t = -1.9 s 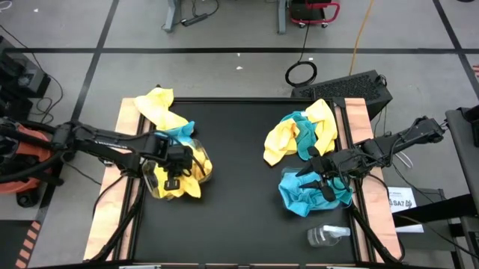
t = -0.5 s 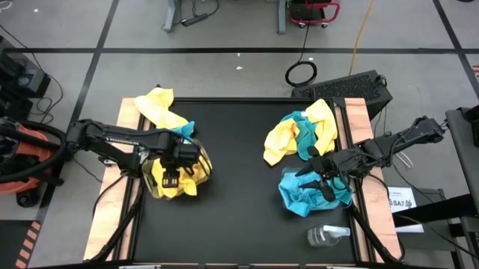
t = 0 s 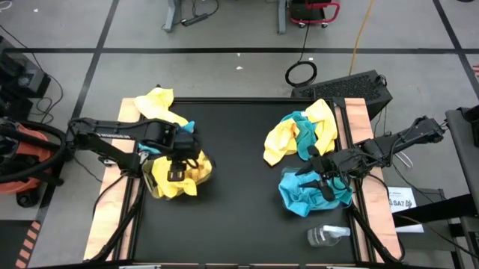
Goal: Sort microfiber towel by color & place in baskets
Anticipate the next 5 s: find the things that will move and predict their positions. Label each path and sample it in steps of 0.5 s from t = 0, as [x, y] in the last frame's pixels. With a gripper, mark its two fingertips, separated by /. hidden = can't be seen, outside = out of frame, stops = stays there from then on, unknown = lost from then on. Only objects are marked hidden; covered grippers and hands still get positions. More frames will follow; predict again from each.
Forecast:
yellow towel 2: [281, 141] [281, 141] [281, 141] [281, 141] [277, 144] [278, 140] [280, 134] [282, 129] [284, 133] [287, 137] [283, 141]
teal towel: [302, 134] [302, 134] [302, 134] [302, 134] [300, 134] [293, 140] [284, 148] [278, 154] stops
robot's left gripper: [186, 157]/[185, 168] [225, 152]/[223, 163] [248, 163]/[245, 173] [258, 166]/[255, 176] [257, 167]/[255, 177] [257, 168]/[255, 178] [260, 167]/[258, 177] [262, 166]/[261, 176] [263, 163]/[261, 174] [265, 146]/[265, 156] [267, 138]/[268, 147]
robot's right gripper: [298, 186]/[295, 176] [291, 166]/[292, 156] [282, 149]/[285, 140] [279, 144]/[283, 133] [277, 150]/[281, 139] [274, 145]/[274, 144] [273, 135]/[273, 134] [288, 127]/[288, 127] [294, 133]/[295, 130] [291, 135]/[291, 133] [287, 138]/[288, 135]

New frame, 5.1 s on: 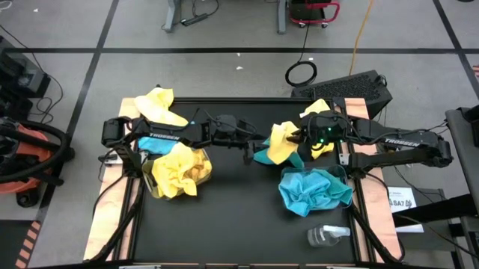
yellow towel 2: [282, 142] [279, 140] [279, 142] [261, 142] [243, 143] [225, 143] [182, 158] [176, 164] [179, 173] stops
teal towel: [278, 153] [277, 154] [277, 154] [274, 157] [271, 159] [268, 162] stops
robot's left gripper: [267, 138]/[269, 147] [267, 133]/[270, 141] [272, 135]/[273, 143] [279, 144]/[279, 145] [273, 140]/[273, 140] [222, 137]/[222, 138] [174, 149]/[174, 149] [171, 160]/[171, 160] [190, 173]/[190, 173] [187, 177]/[187, 178] [190, 176]/[190, 183]
robot's right gripper: [287, 138]/[288, 137] [283, 137]/[283, 136] [283, 138]/[283, 137] [283, 145]/[283, 144] [291, 151]/[294, 142] [294, 149]/[298, 140] [294, 149]/[298, 140] [291, 148]/[295, 139] [292, 152]/[296, 144] [290, 150]/[293, 142] [289, 150]/[292, 141]

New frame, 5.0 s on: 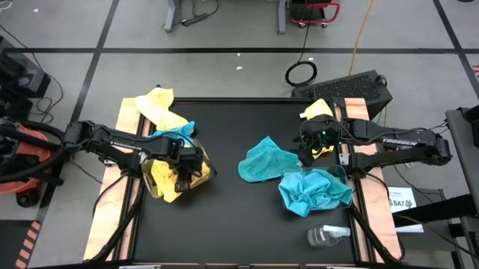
teal towel: [268, 162] [268, 162] [268, 162] [268, 162] [267, 160] [262, 150] [274, 145] [300, 163] [316, 177] [319, 184] [316, 186]
robot's left gripper: [190, 176]/[190, 183] [200, 170]/[199, 181] [209, 157]/[209, 169] [220, 150]/[219, 163] [224, 137]/[225, 151] [228, 133]/[230, 147] [237, 133]/[239, 147] [235, 126]/[238, 140] [234, 126]/[237, 139] [233, 126]/[235, 139] [220, 114]/[223, 127]
robot's right gripper: [289, 150]/[292, 141] [273, 154]/[276, 143] [264, 161]/[268, 150] [267, 164]/[271, 154] [266, 156]/[266, 155] [264, 146]/[264, 146] [280, 138]/[280, 138] [309, 157]/[309, 157] [327, 174]/[327, 174] [312, 178]/[312, 178] [307, 185]/[307, 185]

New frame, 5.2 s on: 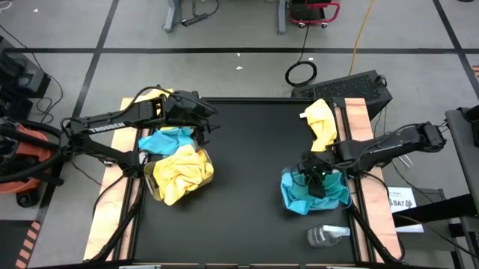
robot's left gripper: [217, 113]/[220, 126] [204, 98]/[208, 111] [187, 80]/[194, 93] [179, 79]/[186, 91] [170, 82]/[177, 92] [165, 94]/[173, 102] [162, 103]/[170, 110] [165, 111]/[173, 116] [168, 114]/[176, 118] [169, 130]/[169, 130] [178, 111]/[178, 111]
robot's right gripper: [304, 185]/[304, 185] [299, 189]/[299, 188] [300, 192]/[300, 188] [307, 185]/[306, 175] [308, 173]/[309, 163] [305, 171]/[305, 161] [305, 170]/[304, 160] [303, 168]/[303, 158] [302, 167]/[300, 157] [299, 163]/[298, 153] [296, 162]/[295, 152]

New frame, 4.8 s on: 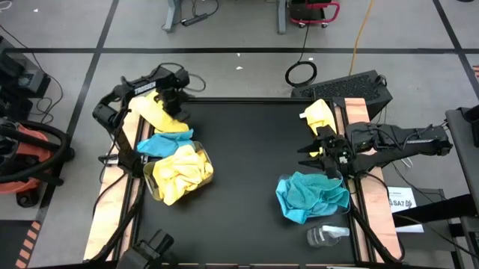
yellow towel 3: [159, 112] [167, 113] [168, 113] [168, 114] [170, 114] [173, 114] [189, 107] [194, 116] [199, 126] [166, 142] [170, 152]
robot's left gripper: [174, 121]/[174, 121] [187, 100]/[187, 100] [187, 96]/[189, 100] [169, 113]/[180, 123] [170, 117]/[181, 126] [181, 124]/[182, 124] [192, 103]/[192, 103] [199, 88]/[199, 89] [195, 115]/[195, 115] [162, 134]/[161, 134] [163, 138]/[163, 139]
robot's right gripper: [299, 162]/[297, 152] [283, 157]/[283, 146] [262, 153]/[263, 143] [264, 156]/[264, 146] [264, 157]/[264, 146] [264, 157]/[264, 146] [264, 154]/[264, 143] [265, 149]/[265, 139] [266, 145]/[266, 135] stops

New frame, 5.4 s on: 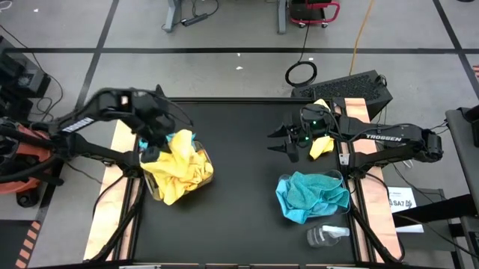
yellow towel 3: [174, 159] [179, 166] [181, 170] [183, 172] stops
robot's left gripper: [171, 152]/[171, 152] [179, 159]/[179, 159] [181, 168]/[181, 168] [189, 171]/[189, 171] [189, 167]/[187, 178] [190, 149]/[188, 162] [173, 117]/[174, 130] [163, 133]/[164, 144] [172, 143]/[174, 152] [173, 145]/[174, 150] [176, 141]/[176, 142]

